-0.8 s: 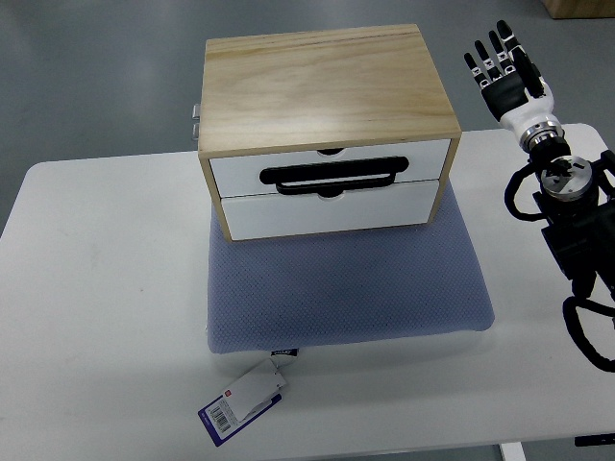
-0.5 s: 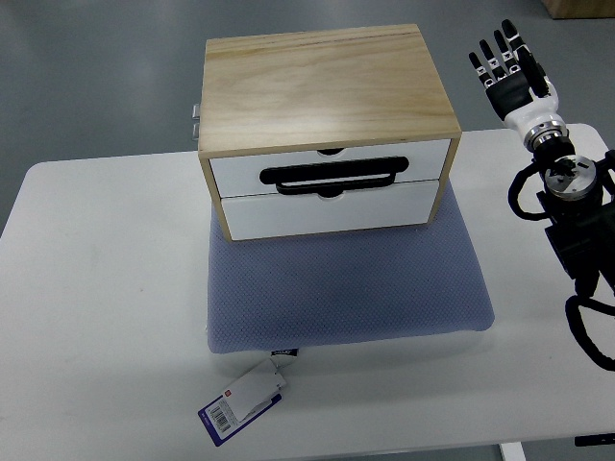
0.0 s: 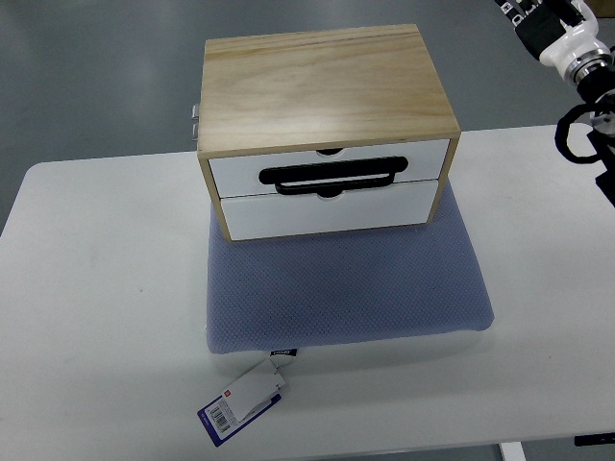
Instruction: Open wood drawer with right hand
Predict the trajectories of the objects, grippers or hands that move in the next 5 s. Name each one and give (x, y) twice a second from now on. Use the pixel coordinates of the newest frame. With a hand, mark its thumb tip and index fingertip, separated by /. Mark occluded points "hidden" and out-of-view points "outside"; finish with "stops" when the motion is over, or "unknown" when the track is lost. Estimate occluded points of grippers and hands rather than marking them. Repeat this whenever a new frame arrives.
white-fronted wooden drawer with black handle: (331, 168) (331, 168) (331, 168) (331, 168) (331, 168) (331, 168) (331, 170) (332, 176) (334, 186) (336, 194) (336, 197)
black and white five-fingered robot hand: outside outside (338, 88)/(303, 36) (333, 178)/(278, 125) (341, 208)/(288, 156) (352, 222)/(306, 172) (364, 230)/(320, 183) (371, 243)/(326, 197) (383, 259)/(332, 215) (392, 270)/(335, 227) (391, 278)/(332, 237)

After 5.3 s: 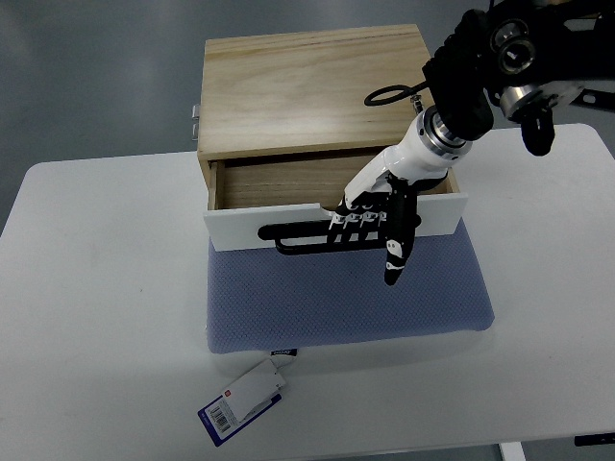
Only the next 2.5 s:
black and white five-fingered robot hand: (389, 282)/(330, 242) (402, 286)/(338, 243) (383, 180)/(313, 122) outside outside (553, 18)/(539, 0)

